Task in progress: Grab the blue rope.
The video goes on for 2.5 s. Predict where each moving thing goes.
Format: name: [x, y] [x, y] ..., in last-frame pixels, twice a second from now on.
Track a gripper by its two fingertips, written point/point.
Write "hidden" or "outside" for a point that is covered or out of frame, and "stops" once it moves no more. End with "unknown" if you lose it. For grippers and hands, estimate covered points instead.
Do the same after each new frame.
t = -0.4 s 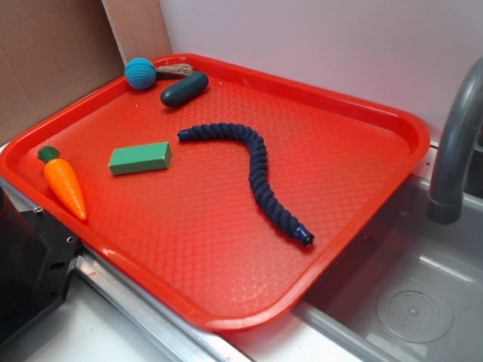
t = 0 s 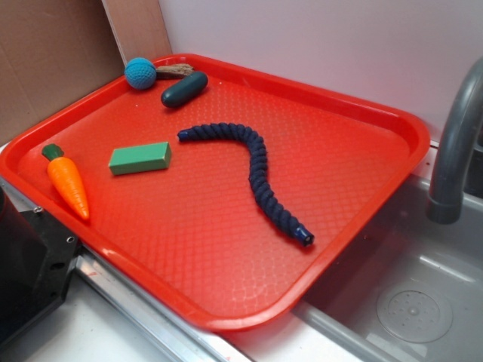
dark blue rope: [258, 170] [258, 170] [258, 170] [254, 172] [247, 175] [241, 178]
robot's right gripper: outside [121, 73]/[182, 87] [217, 160]/[283, 172] [230, 191]/[293, 204] [230, 199]/[273, 204] [227, 195]/[252, 200]

